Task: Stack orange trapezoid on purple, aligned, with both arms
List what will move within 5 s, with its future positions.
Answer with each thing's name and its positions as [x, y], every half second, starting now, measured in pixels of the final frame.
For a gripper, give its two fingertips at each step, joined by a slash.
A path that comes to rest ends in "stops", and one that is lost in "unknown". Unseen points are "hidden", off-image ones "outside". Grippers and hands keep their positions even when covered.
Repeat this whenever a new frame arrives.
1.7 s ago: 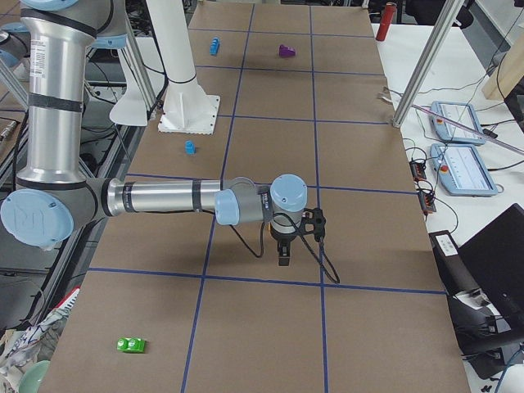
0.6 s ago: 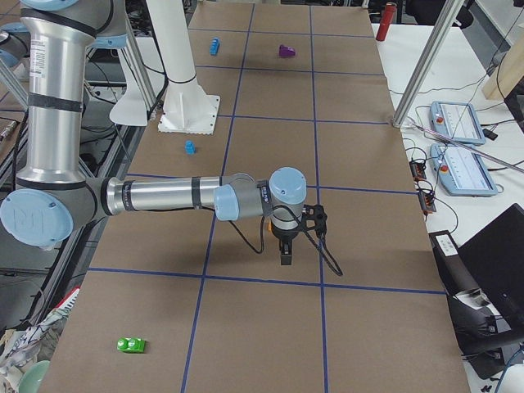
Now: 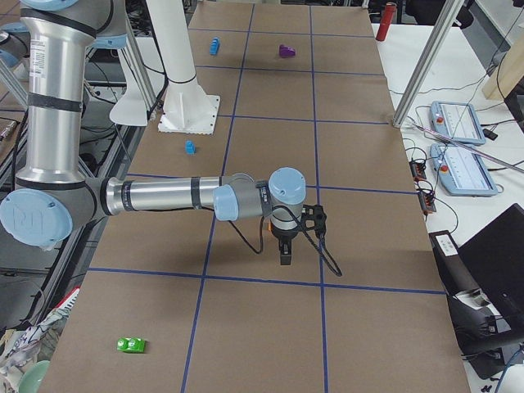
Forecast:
purple trapezoid block: [287, 52] [287, 52] [287, 52] [287, 52] [287, 52] [287, 52] [287, 52] [289, 53] [292, 54] [298, 63] [295, 89]
robot's left gripper: outside/[293, 1] outside/[292, 1] outside/[293, 2] [296, 12]/[295, 18] [290, 34]/[291, 41] [285, 44]/[286, 52] [281, 51]/[282, 59] [281, 53]/[282, 59] [283, 55]/[283, 58] [289, 62]/[289, 64] [283, 85]/[283, 88]
robot's right gripper: [283, 234]/[285, 260] [283, 233]/[285, 260] [283, 233]/[284, 260] [282, 231]/[283, 258] [281, 230]/[283, 257] [281, 230]/[282, 257] [281, 229]/[282, 256] [281, 228]/[283, 255] [281, 227]/[284, 254] [284, 226]/[289, 253] [288, 226]/[297, 251]

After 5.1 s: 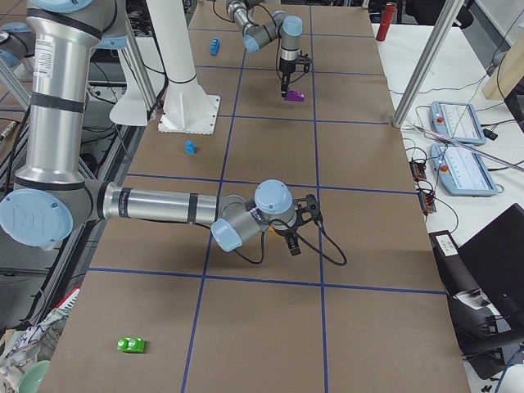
purple trapezoid block: [294, 96] [289, 109] [286, 115] stops
orange trapezoid block: [278, 226] [278, 226] [278, 226] [278, 226] [278, 226] [278, 226] [279, 221] [282, 211] [285, 200] [285, 168] [285, 126]
robot's left gripper: [284, 91]/[283, 95] [278, 110]/[277, 114] [276, 113]/[275, 117] [277, 113]/[276, 117] [283, 105]/[281, 115] [288, 100]/[287, 111] [288, 100]/[287, 111] [288, 100]/[287, 111] [289, 99]/[289, 110] [297, 86]/[297, 96] [302, 67]/[300, 77]
robot's right gripper: [288, 224]/[296, 249] [294, 212]/[300, 236] [295, 207]/[301, 231] [295, 202]/[300, 226] [291, 201]/[293, 224] [282, 210]/[282, 232] [278, 218]/[278, 237] [277, 224]/[277, 232] [279, 214]/[279, 222] [292, 168]/[293, 175] [286, 123]/[286, 129]

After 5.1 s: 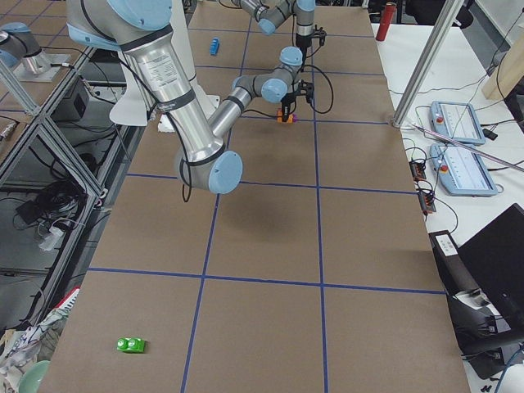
orange trapezoid block: [285, 116] [284, 112] [284, 108] stops
robot's right gripper: [284, 115]/[284, 121] [281, 102]/[281, 107] [284, 103]/[284, 108] [283, 105]/[283, 110] [283, 105]/[283, 110] [283, 105]/[283, 110] [283, 107]/[283, 111] stops

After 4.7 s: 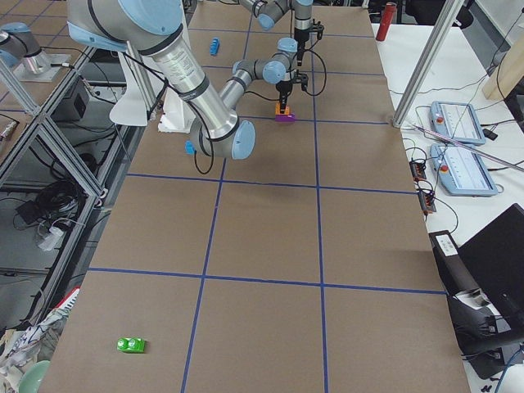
robot's left gripper: [300, 58]/[299, 67] [301, 58]/[299, 67] [300, 58]/[299, 67] [300, 58]/[299, 67] [301, 56]/[299, 65] [303, 38]/[299, 47] [302, 14]/[297, 21] [299, 3]/[295, 10] [298, 0]/[294, 7] stops
robot's right gripper: [282, 110]/[282, 114] [281, 110]/[281, 114] [281, 109]/[281, 113] [282, 103]/[282, 115] [293, 99]/[291, 113] [303, 131]/[303, 147] [309, 184]/[312, 205] [302, 221]/[306, 246] [299, 231]/[304, 257] [299, 233]/[303, 259] [296, 239]/[299, 265]

